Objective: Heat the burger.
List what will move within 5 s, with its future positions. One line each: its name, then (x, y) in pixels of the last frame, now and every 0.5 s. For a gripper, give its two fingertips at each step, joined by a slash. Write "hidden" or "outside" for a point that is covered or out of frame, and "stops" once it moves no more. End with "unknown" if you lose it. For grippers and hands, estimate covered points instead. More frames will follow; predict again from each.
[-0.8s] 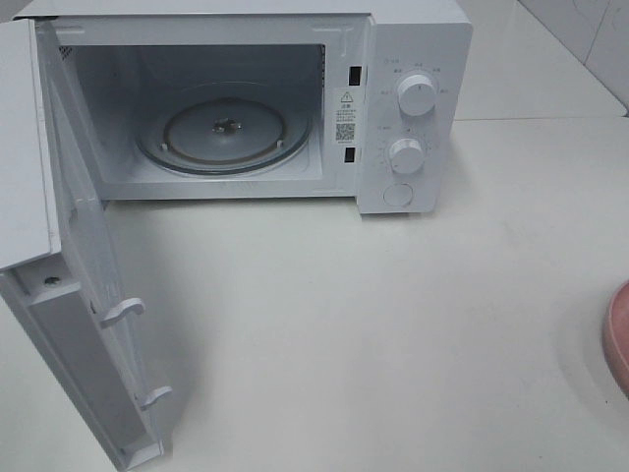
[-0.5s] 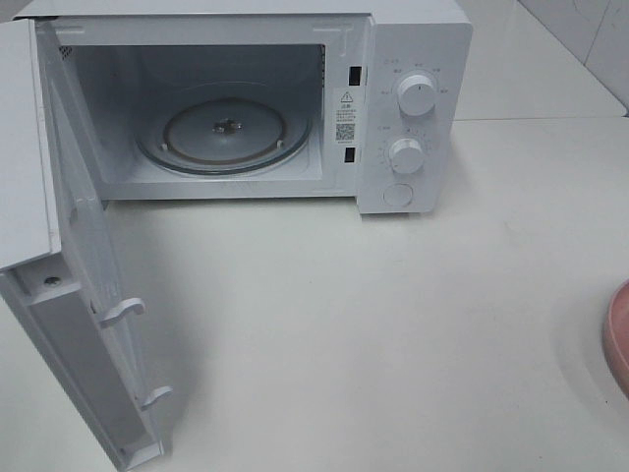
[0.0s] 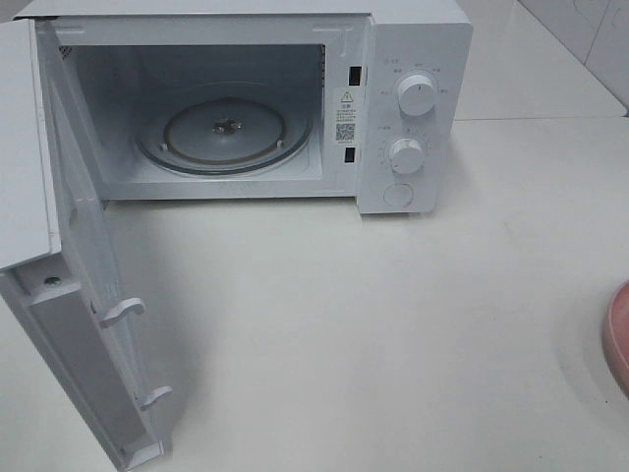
white microwave door: (67, 236) (67, 236) (67, 236) (67, 236) (67, 236) (145, 198) (184, 164) (189, 147) (194, 129) (196, 121) (198, 120)
black robot gripper: outside outside outside outside outside (88, 197)/(83, 259) (142, 166)/(155, 215) (218, 140)/(248, 182) (294, 114)/(340, 149) (322, 133)/(381, 164) (317, 182)/(388, 212)

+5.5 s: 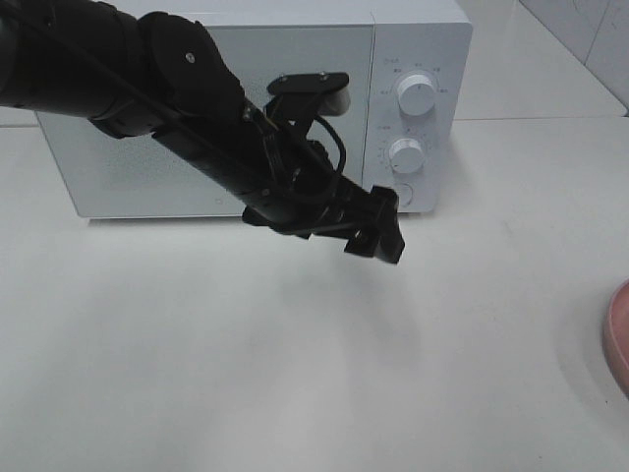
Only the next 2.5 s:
black robot gripper: (313, 231)/(395, 260) (229, 346)/(317, 396) (43, 313)/(144, 320) outside outside outside

